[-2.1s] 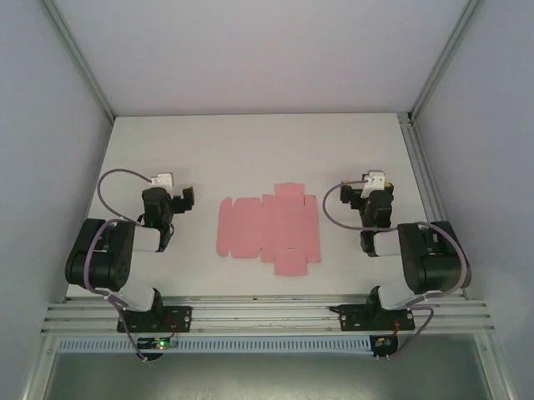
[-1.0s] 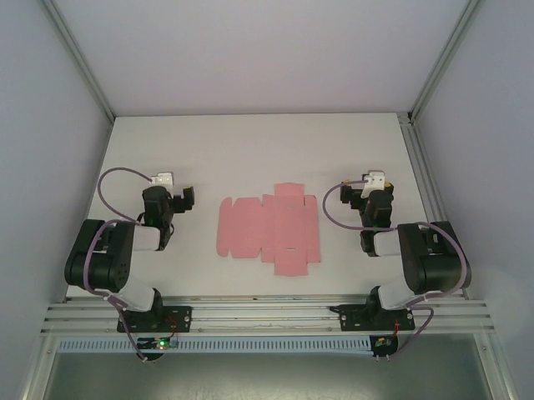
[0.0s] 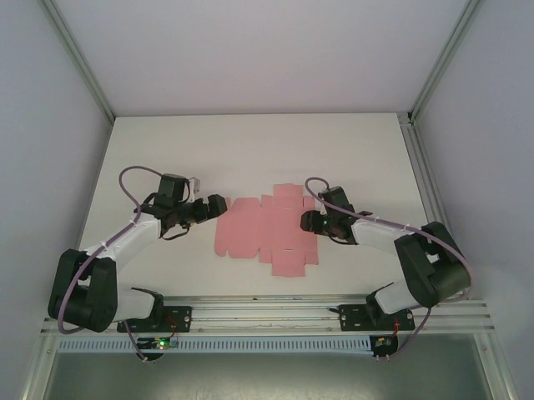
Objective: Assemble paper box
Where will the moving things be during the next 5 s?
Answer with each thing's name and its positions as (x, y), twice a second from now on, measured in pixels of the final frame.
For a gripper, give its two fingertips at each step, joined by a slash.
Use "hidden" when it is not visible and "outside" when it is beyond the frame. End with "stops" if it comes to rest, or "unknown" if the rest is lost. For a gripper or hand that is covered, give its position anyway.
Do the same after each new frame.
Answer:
pink paper box: (269, 228) (266, 227) (266, 227) (266, 227) (266, 225) (264, 213) (265, 193) (269, 171) (274, 149) (281, 139) (287, 150)
robot's left gripper: (203, 214)/(225, 205) (206, 226)/(228, 216) (208, 236)/(232, 226) (207, 264)/(220, 248) (219, 254)/(226, 242) (226, 224)/(227, 224) (231, 203)/(231, 203) (241, 183)/(242, 183) (256, 170)/(256, 171) (243, 172)/(243, 172) (227, 169)/(236, 174)
robot's right gripper: (303, 221)/(315, 224) (304, 218)/(312, 220) (305, 218)/(312, 220) (305, 218)/(312, 220) (305, 218)/(312, 220) (304, 217)/(312, 219) (308, 216)/(324, 222) (295, 207)/(307, 213) (297, 176)/(296, 183) (307, 171)/(308, 171) (313, 178)/(313, 178)

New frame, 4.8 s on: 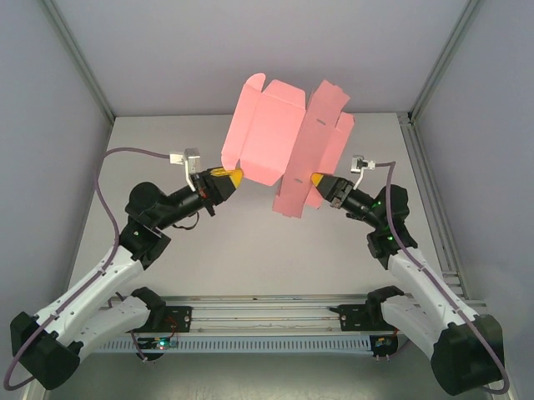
pink paper box: (288, 143) (285, 160) (275, 186) (271, 194) (268, 203) (264, 211) (264, 217) (264, 223) (264, 226) (264, 225) (265, 216)
robot's left gripper: (239, 170)/(239, 171) (177, 191)/(205, 187) (185, 189)/(217, 186) (185, 176)/(215, 170) (148, 167)/(180, 158) (182, 184)/(211, 179) (205, 180)/(226, 182) (232, 188)/(232, 188) (232, 191)/(232, 191) (232, 190)/(232, 190) (202, 178)/(227, 180)
robot's right gripper: (313, 176)/(314, 176) (306, 181)/(306, 181) (285, 202)/(285, 201) (285, 185)/(285, 184) (285, 208)/(286, 206) (288, 186)/(288, 186) (285, 190)/(285, 190) (285, 195)/(285, 194) (287, 192)/(288, 186) (287, 191)/(287, 190) (295, 180)/(295, 180)

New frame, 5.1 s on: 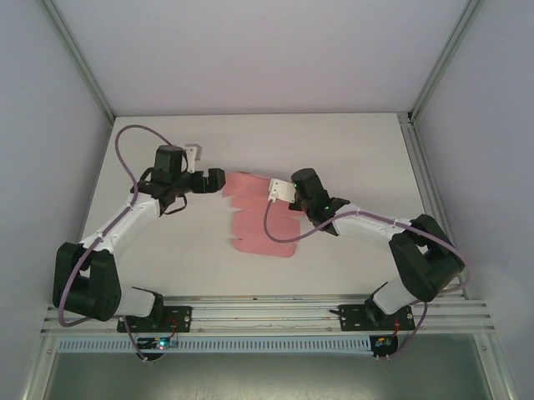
pink paper box: (265, 213) (264, 215) (263, 218) (255, 209) (254, 205) (252, 202) (250, 198) (258, 199) (259, 206) (266, 216) (263, 213)
robot's left gripper: (196, 174)/(222, 174) (214, 174)/(236, 171) (228, 182)/(249, 182) (229, 174)/(254, 170) (191, 180)/(219, 172) (183, 194)/(203, 180) (216, 181)/(230, 174) (229, 180)/(245, 178) (214, 186)/(239, 183) (168, 200)/(194, 189) (195, 190)/(210, 182)
robot's right gripper: (293, 181)/(293, 181) (292, 183)/(292, 182) (289, 185)/(289, 185) (290, 187)/(290, 187) (293, 178)/(293, 178) (295, 182)/(295, 182) (297, 182)/(297, 182) (300, 182)/(300, 182) (295, 188)/(295, 187) (286, 187)/(287, 187) (280, 185)/(280, 185)

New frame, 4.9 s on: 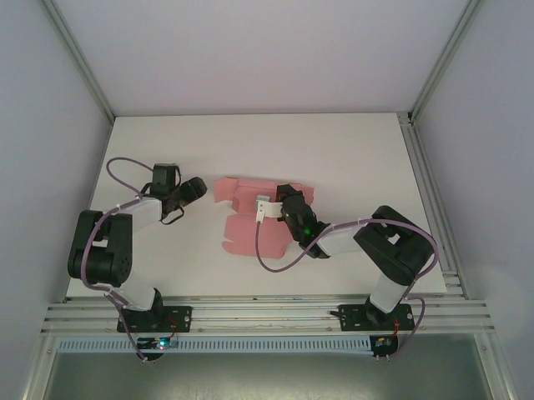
pink paper box: (262, 212) (266, 213) (266, 215) (266, 217) (269, 216) (270, 213) (270, 208) (263, 192) (259, 194) (263, 195) (259, 190)
robot's left gripper: (186, 194)/(202, 184) (225, 191)/(235, 190) (236, 196)/(245, 198) (238, 199)/(247, 201) (246, 192)/(247, 192) (245, 189)/(247, 189) (243, 189)/(244, 189) (232, 172)/(233, 172) (229, 173)/(230, 173) (233, 177)/(233, 177) (225, 176)/(226, 176)
robot's right gripper: (280, 185)/(280, 185) (283, 185)/(283, 185) (283, 191)/(283, 190) (281, 199)/(281, 199) (282, 199)/(282, 199) (281, 199)/(281, 198) (282, 199)/(285, 192) (296, 182)/(326, 159) (290, 164)/(320, 143) (281, 166)/(311, 148) (292, 167)/(324, 150)

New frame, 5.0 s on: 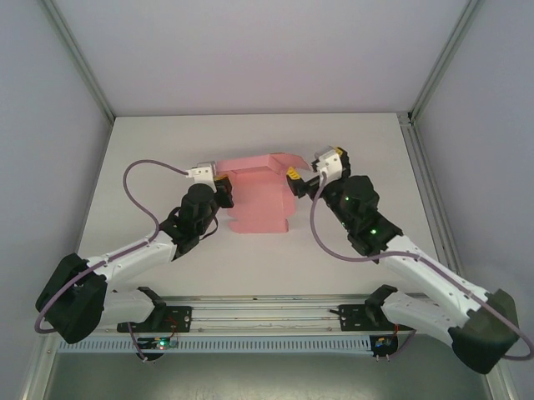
pink paper box: (259, 190) (258, 187) (257, 188) (252, 192) (246, 187) (249, 184) (253, 184) (259, 188) (260, 193) stops
robot's left gripper: (226, 176)/(226, 176) (223, 177)/(224, 176) (229, 178)/(230, 178) (220, 180)/(221, 180) (212, 178)/(212, 178) (219, 175)/(219, 175) (227, 164)/(228, 164) (232, 166)/(232, 166) (231, 172)/(232, 172) (230, 172)/(230, 173) (228, 175)/(228, 175)
robot's right gripper: (292, 167)/(324, 150) (314, 177)/(340, 177) (287, 170)/(315, 160) (282, 175)/(311, 160) (294, 190)/(318, 178) (276, 199)/(281, 194) (275, 197)/(275, 196) (296, 198)/(307, 189) (323, 161)/(336, 153) (282, 186)/(286, 175) (267, 181)/(275, 171)

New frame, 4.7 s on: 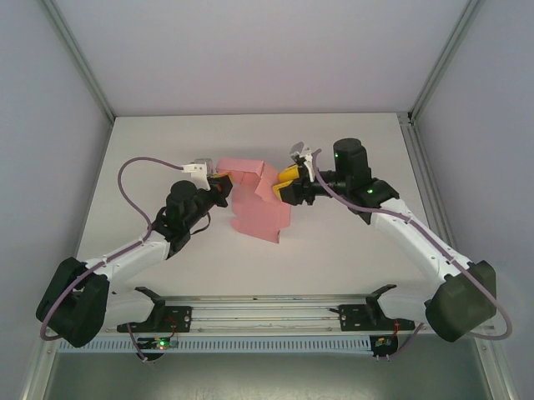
pink paper box: (256, 196) (259, 190) (264, 185) (273, 178) (278, 173) (265, 173) (261, 178) (263, 187) (261, 192) (262, 189) (274, 181)
robot's left gripper: (230, 173)/(230, 173) (227, 177)/(227, 177) (232, 179)/(233, 179) (243, 183)/(244, 183) (243, 183)/(243, 182) (230, 180)/(231, 180) (227, 159)/(228, 159) (232, 169)/(233, 169) (231, 170)/(232, 170) (231, 172)/(231, 172) (242, 176)/(242, 175)
robot's right gripper: (273, 189)/(278, 178) (263, 180)/(273, 169) (276, 157)/(279, 155) (290, 145)/(291, 145) (287, 138)/(287, 137) (288, 151)/(313, 137) (323, 164)/(349, 152) (304, 173)/(314, 158) (285, 182)/(290, 169) (284, 161)/(290, 157) (294, 147)/(294, 147)

